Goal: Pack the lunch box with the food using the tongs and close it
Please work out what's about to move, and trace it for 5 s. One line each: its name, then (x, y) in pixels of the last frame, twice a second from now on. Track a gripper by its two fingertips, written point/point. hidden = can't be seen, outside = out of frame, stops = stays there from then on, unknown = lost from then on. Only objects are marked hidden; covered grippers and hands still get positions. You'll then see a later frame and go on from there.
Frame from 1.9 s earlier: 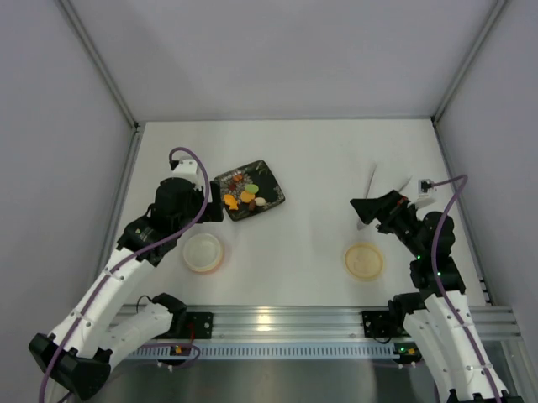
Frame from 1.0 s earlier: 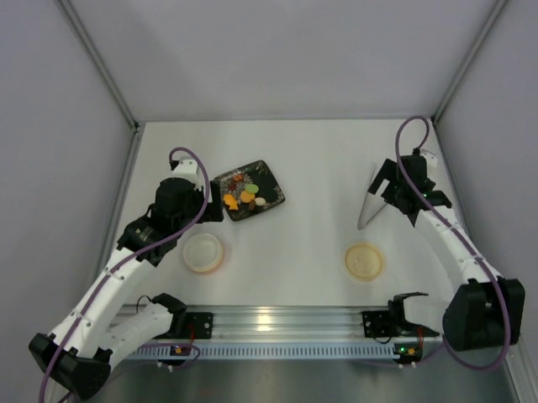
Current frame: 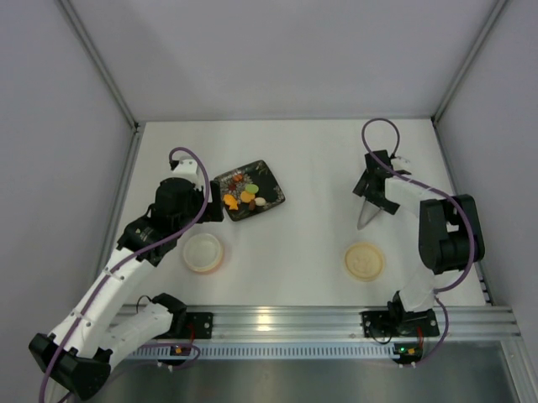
metal tongs: (377, 197) (376, 197) (366, 192) (354, 189) (340, 188) (304, 204) (275, 219) (269, 220) (264, 222) stops
robot's left gripper: (191, 202)/(222, 203) (191, 202)/(222, 203) (191, 202)/(222, 203) (191, 202)/(222, 203) (186, 204)/(218, 204) (177, 207)/(210, 206) stops
robot's right gripper: (362, 196)/(386, 209) (363, 198)/(384, 210) (365, 199)/(376, 204) (343, 188)/(355, 191) (335, 191)/(345, 192) (301, 206)/(310, 205) (270, 223)/(279, 220) (265, 222)/(276, 218) (262, 223)/(273, 220) stops

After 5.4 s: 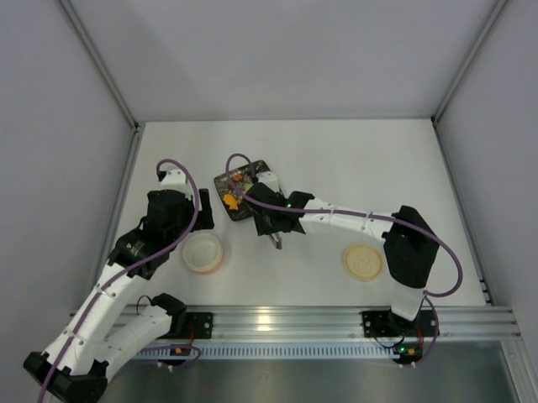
metal tongs: (264, 224) (263, 222) (250, 234) (239, 248) (231, 259) (231, 255) (261, 211) (268, 200) (267, 201) (267, 201) (268, 196)
brown food piece: hidden hidden (228, 217) (218, 230) (209, 245) stops
robot's left gripper: (178, 210)/(210, 209) (177, 210)/(209, 209) (163, 213)/(195, 207) (149, 218)/(180, 207) (151, 218)/(182, 207) stops
robot's right gripper: (261, 228)/(270, 225) (262, 226)/(267, 225) (251, 234)/(256, 232) (233, 263)/(238, 260) (228, 267)/(236, 261) (228, 262)/(238, 255) (261, 205)/(273, 202) (263, 204)/(275, 201) (262, 207)/(275, 204) (265, 204)/(274, 203) (266, 203)/(274, 201)

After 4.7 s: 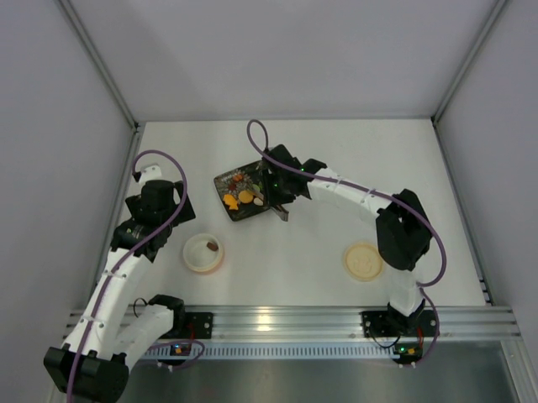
metal tongs: (267, 201) (267, 196) (255, 216) (232, 247) (230, 254) (232, 250) (245, 226) (258, 204) (256, 206) stops
green round food piece: (255, 188) (254, 184) (237, 201) (212, 232) (208, 244) (208, 251) stops
robot's right gripper: (266, 205)/(273, 203) (267, 198)/(275, 196) (249, 226)/(256, 223) (232, 253)/(239, 248) (228, 261)/(238, 255) (227, 262)/(239, 254) (245, 227)/(257, 223) (254, 208)/(267, 204) (254, 211)/(268, 207) (255, 214)/(268, 210) (258, 215)/(266, 212)

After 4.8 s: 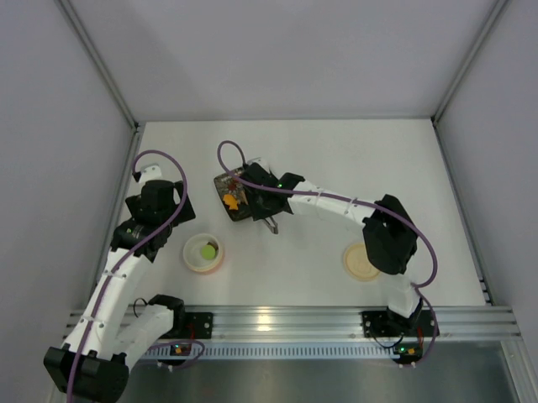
metal tongs: (257, 211) (256, 205) (259, 201) (239, 238) (224, 263) (221, 263) (224, 259) (266, 225) (275, 219) stops
orange round food piece: (248, 196) (247, 191) (246, 185) (222, 222) (203, 248) (199, 252) (199, 257) stops
robot's right gripper: (257, 215)/(266, 211) (260, 210)/(268, 207) (258, 206)/(266, 202) (231, 252)/(239, 246) (226, 270)/(234, 263) (217, 271)/(229, 262) (217, 269)/(229, 260) (261, 230)/(274, 224) (275, 221)/(286, 217) (274, 225)/(285, 221) (270, 220)/(280, 216)

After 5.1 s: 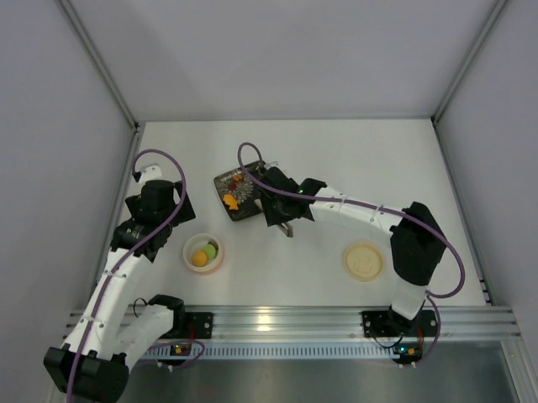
metal tongs: (272, 215) (271, 213) (269, 212) (268, 211) (268, 212) (272, 214) (272, 211) (262, 213) (234, 246) (225, 253) (224, 252)
cream oval food piece: (261, 203) (259, 204) (257, 205) (256, 206) (257, 205) (259, 202) (259, 198) (245, 197) (211, 230) (204, 239) (207, 252)
robot's right gripper: (269, 220)/(279, 217) (267, 217)/(275, 214) (267, 213)/(274, 211) (266, 213)/(275, 210) (267, 215)/(276, 212) (269, 218)/(278, 215) (271, 217)/(276, 215) (263, 215)/(270, 213) (231, 254)/(237, 250) (224, 257)/(229, 253) (221, 259)/(230, 252)

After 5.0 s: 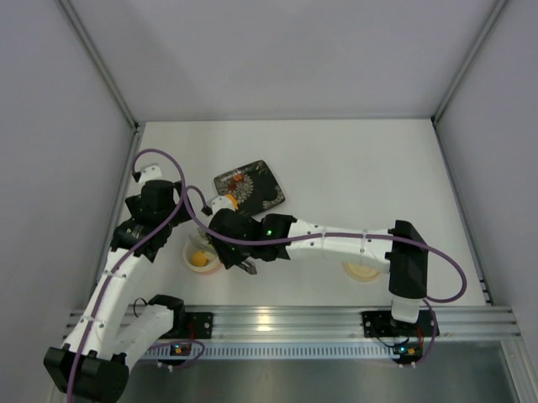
metal tongs: (224, 252) (230, 245) (257, 199) (249, 186) (250, 189) (250, 190) (257, 197) (245, 223) (228, 251) (223, 254) (222, 254)
red-orange food piece: (237, 178) (237, 178) (237, 178) (237, 178) hidden hidden hidden (225, 204) (207, 235) (203, 239) (201, 242)
robot's right gripper: (221, 259)/(230, 252) (228, 252)/(237, 246) (254, 202)/(266, 198) (246, 191)/(260, 187) (246, 196)/(259, 193) (249, 196)/(256, 194) (258, 200)/(266, 198) (242, 231)/(249, 227) (228, 257)/(235, 252) (223, 261)/(230, 256) (220, 261)/(231, 254)

